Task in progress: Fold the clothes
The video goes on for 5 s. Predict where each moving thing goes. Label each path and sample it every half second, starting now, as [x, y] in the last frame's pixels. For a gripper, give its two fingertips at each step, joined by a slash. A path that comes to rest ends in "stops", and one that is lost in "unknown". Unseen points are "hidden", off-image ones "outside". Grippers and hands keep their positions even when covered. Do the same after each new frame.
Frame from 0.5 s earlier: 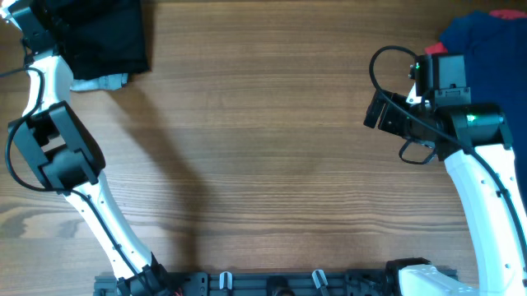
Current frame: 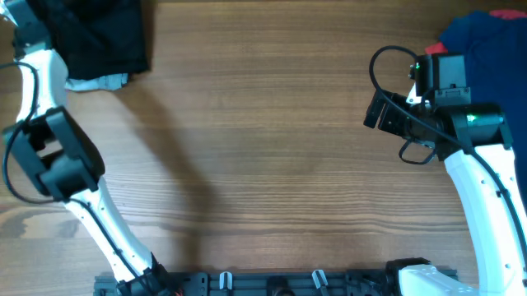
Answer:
left gripper: outside outside [77, 245]/[156, 244] [91, 221]/[161, 220] [113, 180]/[169, 180] [131, 148]/[175, 148] [131, 155]/[175, 152] stops
right gripper: [368, 123]/[416, 138] [368, 123]/[416, 138] [368, 123]/[416, 138] [368, 123]/[416, 138] [368, 123]/[416, 138] [368, 123]/[416, 138] [368, 123]/[416, 138] [374, 121]/[424, 137] [390, 115]/[446, 134] [400, 124]/[456, 141] [396, 152]/[441, 160]

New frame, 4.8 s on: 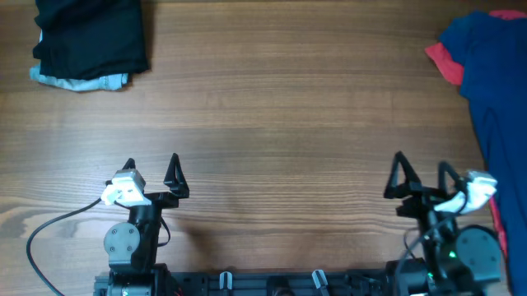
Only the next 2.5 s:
right gripper: [399, 152]/[444, 162] [390, 152]/[437, 157] [380, 153]/[430, 152] [371, 153]/[422, 146] stops

